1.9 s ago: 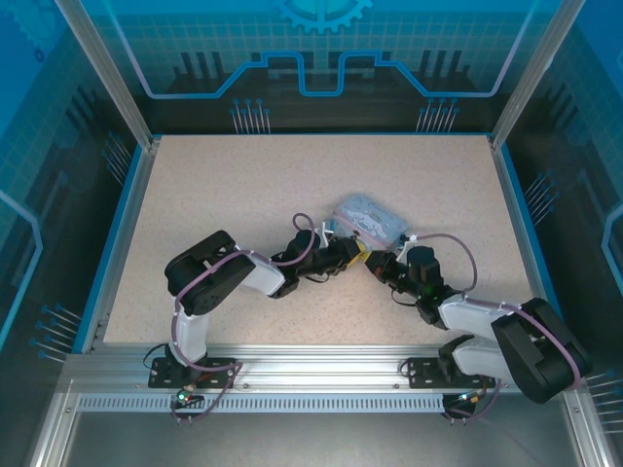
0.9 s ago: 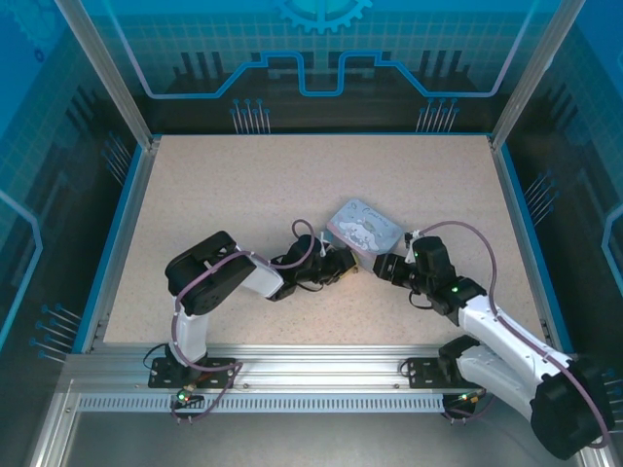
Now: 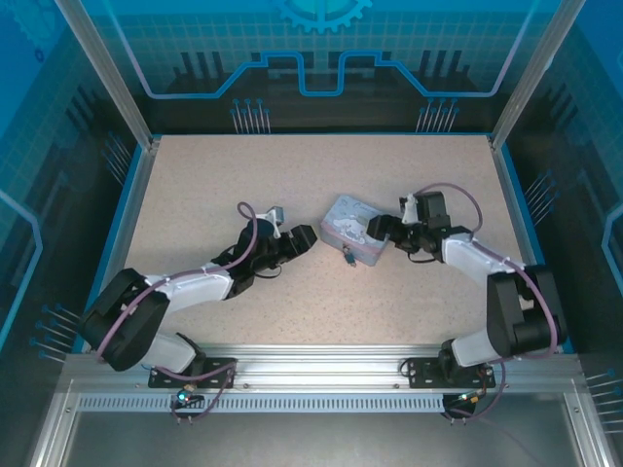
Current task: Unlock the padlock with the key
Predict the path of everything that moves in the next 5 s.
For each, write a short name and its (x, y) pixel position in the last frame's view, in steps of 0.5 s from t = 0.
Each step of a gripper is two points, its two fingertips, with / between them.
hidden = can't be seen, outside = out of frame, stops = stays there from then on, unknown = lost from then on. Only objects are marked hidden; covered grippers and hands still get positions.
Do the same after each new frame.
blue cartoon tin box: (355, 230) (326, 214) (325, 213) (324, 213) (324, 212) (324, 212) (325, 213) stops
small blue padlock: (349, 256) (334, 242) (333, 242) (333, 241) (333, 241) (333, 241) (333, 241) (333, 241) (333, 240) (334, 239) hidden
small key: (353, 265) (341, 250) (340, 249) (340, 248) (340, 248) hidden hidden hidden hidden hidden hidden
robot's left gripper: (301, 242)/(316, 234) (279, 240)/(296, 232) (262, 239)/(283, 229) (260, 227)/(281, 216) (294, 194)/(311, 185) (319, 186)/(334, 178) (321, 195)/(336, 186) (321, 198)/(336, 189) (321, 198)/(336, 190) (319, 201)/(334, 193) (322, 212)/(337, 205)
robot's right gripper: (369, 230)/(389, 238) (338, 204)/(357, 206) (333, 196)/(354, 197) (347, 197)/(373, 195) (340, 253)/(366, 243) (338, 251)/(353, 243) (335, 250)/(348, 243) (331, 246)/(342, 240) (332, 245)/(335, 243) (336, 245)/(338, 244) (351, 244)/(354, 243)

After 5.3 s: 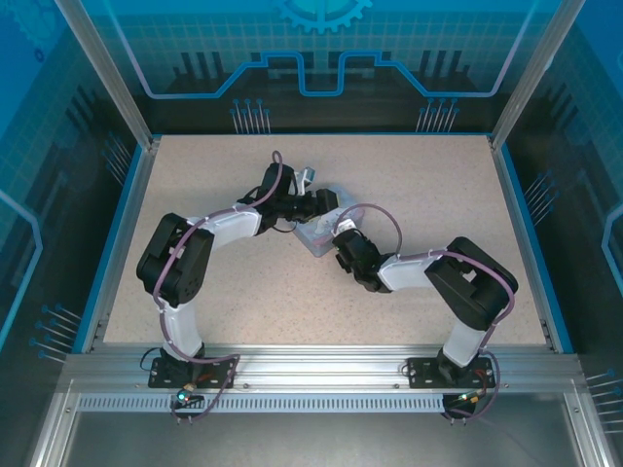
small blue padlock: hidden hidden (349, 241) (349, 241) (349, 241) (350, 241) (352, 241) (353, 238) (352, 231) (351, 223) (361, 222)
robot's left gripper: (323, 212)/(338, 205) (323, 212)/(338, 205) (323, 212)/(338, 205) (323, 212)/(338, 205) (322, 213)/(337, 206) (323, 223)/(338, 217) (327, 226)/(342, 220) (331, 230)/(346, 225) (331, 231)/(346, 226) (331, 232)/(346, 226) (321, 233)/(335, 226)
robot's right gripper: (351, 246)/(356, 243) (345, 259)/(365, 246) (350, 244)/(362, 240) (350, 247)/(357, 245) (352, 246)/(354, 246) (353, 246)/(354, 246) (353, 246)/(354, 246) (352, 244)/(353, 245) (350, 237)/(351, 237) (351, 228)/(351, 228) (366, 221)/(367, 222)

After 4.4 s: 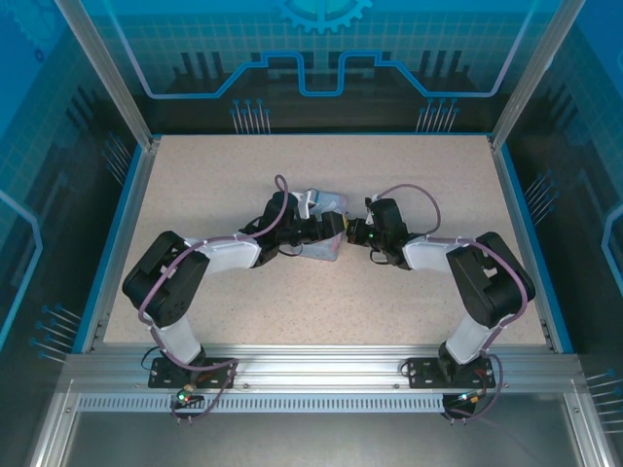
small blue padlock: (349, 223) (359, 222) (367, 226) (364, 250) (361, 270) (355, 276) stops
robot's left gripper: (331, 232)/(346, 226) (325, 233)/(340, 227) (311, 228)/(326, 221) (286, 214)/(305, 205) (240, 219)/(267, 212) (234, 227)/(261, 219) (232, 230)/(260, 221) (224, 232)/(252, 221) (190, 226)/(223, 213) (179, 231)/(214, 221) (182, 237)/(217, 227)
robot's right gripper: (349, 227)/(350, 228) (364, 223)/(364, 224) (371, 235)/(372, 235) (372, 258)/(373, 258) (364, 277)/(365, 277) (356, 282)/(357, 283) (355, 283)/(360, 285) (362, 273)/(372, 276) (380, 230)/(412, 233) (409, 221)/(444, 222) (413, 234)/(447, 232)

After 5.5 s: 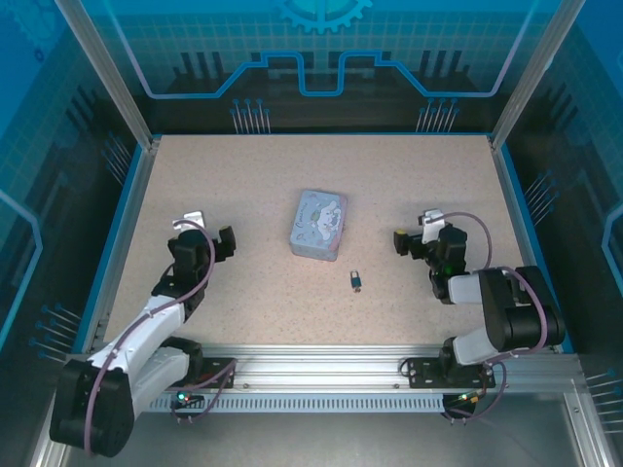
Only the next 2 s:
robot's left gripper: (187, 236)/(222, 229) (203, 229)/(237, 229) (209, 221)/(241, 224) (203, 215)/(235, 216) (203, 215)/(235, 216)
robot's right gripper: (400, 230)/(432, 224) (402, 216)/(435, 211) stops

